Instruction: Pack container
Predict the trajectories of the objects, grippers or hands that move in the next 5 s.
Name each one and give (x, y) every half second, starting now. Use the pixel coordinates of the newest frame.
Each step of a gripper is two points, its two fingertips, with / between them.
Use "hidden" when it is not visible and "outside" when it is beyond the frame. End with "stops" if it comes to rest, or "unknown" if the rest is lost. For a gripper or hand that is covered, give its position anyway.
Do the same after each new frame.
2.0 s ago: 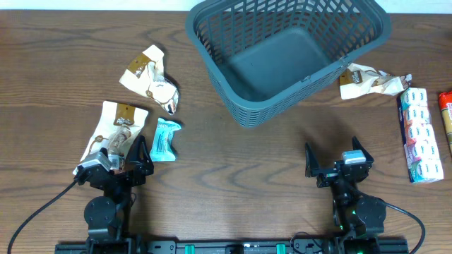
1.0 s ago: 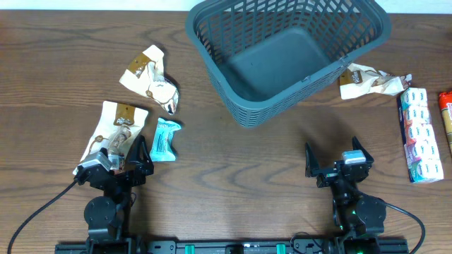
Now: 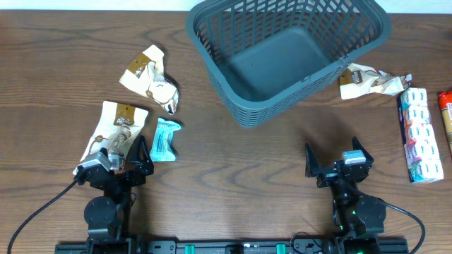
robot's left gripper: (106, 148)/(139, 140) (135, 148)/(165, 150) (113, 144)/(159, 160) (136, 157)/(175, 175) (157, 174)/(189, 198) (168, 151)/(199, 172) (256, 146)/(282, 189) (259, 143)/(286, 183) (266, 153)/(292, 193) (283, 150)/(308, 184) (298, 163)/(303, 169)
robot's right gripper: (309, 146)/(347, 139) (300, 148)/(337, 137) (310, 142)/(349, 130) (304, 145)/(340, 132) (331, 77)/(379, 64) (336, 65)/(382, 53) (344, 51)/(384, 38) (338, 51)/(375, 36) (362, 24)/(405, 17) (331, 29)/(361, 26) (338, 24)/(339, 24)

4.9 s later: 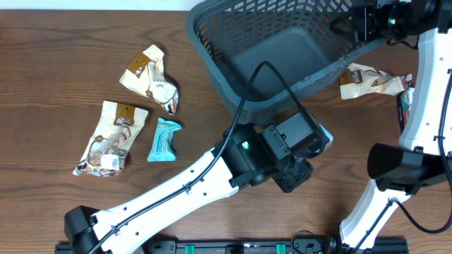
grey plastic basket: (286, 56) (286, 56) (286, 56) (287, 54) (291, 51) (293, 47) stops
robot's left gripper: (295, 162)/(306, 175) (295, 151)/(296, 151) (293, 135)/(294, 135) (274, 119)/(275, 119) (268, 112)/(269, 113) (249, 98)/(249, 99) (244, 95)/(245, 96) (234, 90)/(235, 90) (234, 89)/(235, 90) (230, 88)/(237, 92) (216, 83)/(249, 100)
robot's right gripper: (333, 26)/(344, 23) (342, 25)/(342, 25) (344, 31)/(344, 31) (338, 44)/(338, 44) (335, 50)/(335, 50) (320, 51)/(320, 51) (313, 54)/(313, 54) (314, 55)/(314, 55) (314, 56)/(314, 56) (312, 57)/(316, 57) (301, 51)/(330, 48)

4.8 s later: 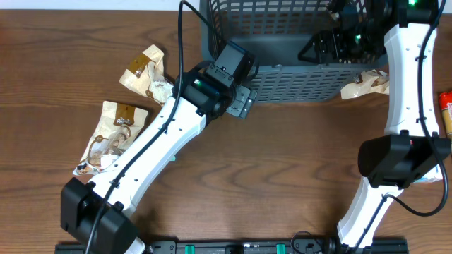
multicolored tissue multipack: (420, 135) (420, 135) (420, 135) (420, 135) (420, 135) (420, 135) (420, 135) (420, 135) (420, 135) (418, 133) (428, 116)
robot's left gripper: (218, 84)/(246, 99) (212, 87)/(246, 105) (162, 91)/(208, 112) (80, 105)/(139, 115) (72, 113)/(131, 122) (78, 109)/(135, 118) (88, 107)/(139, 121) stops
robot's right gripper: (301, 57)/(328, 54) (309, 28)/(340, 22) (380, 19)/(436, 16) (438, 60)/outside outside outside (446, 100)/outside (404, 128)/(439, 137) (403, 137)/(439, 142) (396, 140)/(428, 145) (412, 132)/(416, 134)

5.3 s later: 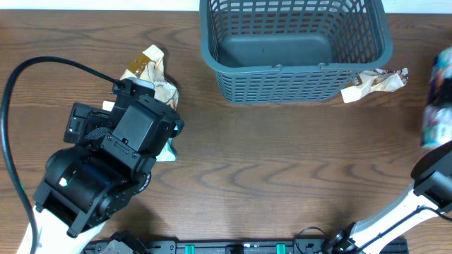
multicolored tissue multipack: (442, 97) hidden (350, 5) (334, 13) (317, 21) (291, 36) (273, 59) stops
robot's right gripper: (444, 98)/(450, 100) outside outside (290, 8)/(295, 6) (296, 23)/(301, 21) (287, 27)/(313, 18) outside outside outside (403, 66)/(408, 97) (381, 68)/(390, 97)

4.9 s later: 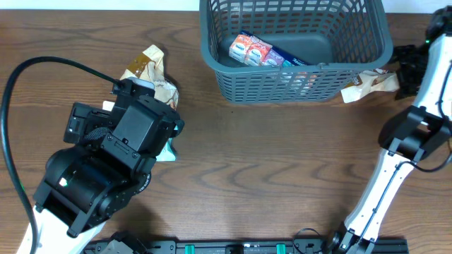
cream and brown snack pouch: (372, 83) (372, 83) (370, 85) (390, 87) (389, 59) (374, 12) (329, 18) (315, 38) (304, 48) (301, 49) (301, 49)
robot's right gripper: (387, 68)/(395, 97) (371, 65)/(382, 92) (364, 79)/(376, 105) (379, 95)/(380, 96) outside outside outside (299, 20)/(324, 20) outside outside outside

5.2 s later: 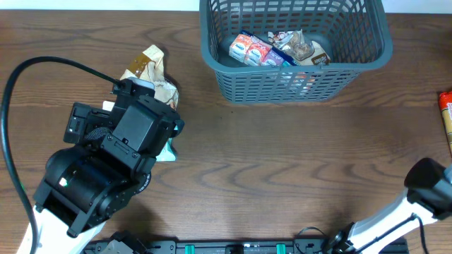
red and yellow pasta packet: (448, 126) (448, 126) (448, 126) (449, 125) (449, 125) (449, 125) hidden (419, 64) (405, 20) (371, 17) (344, 14)
robot's right gripper: outside outside outside outside outside outside outside (387, 80)/(387, 80) outside outside (321, 17)/(322, 17)

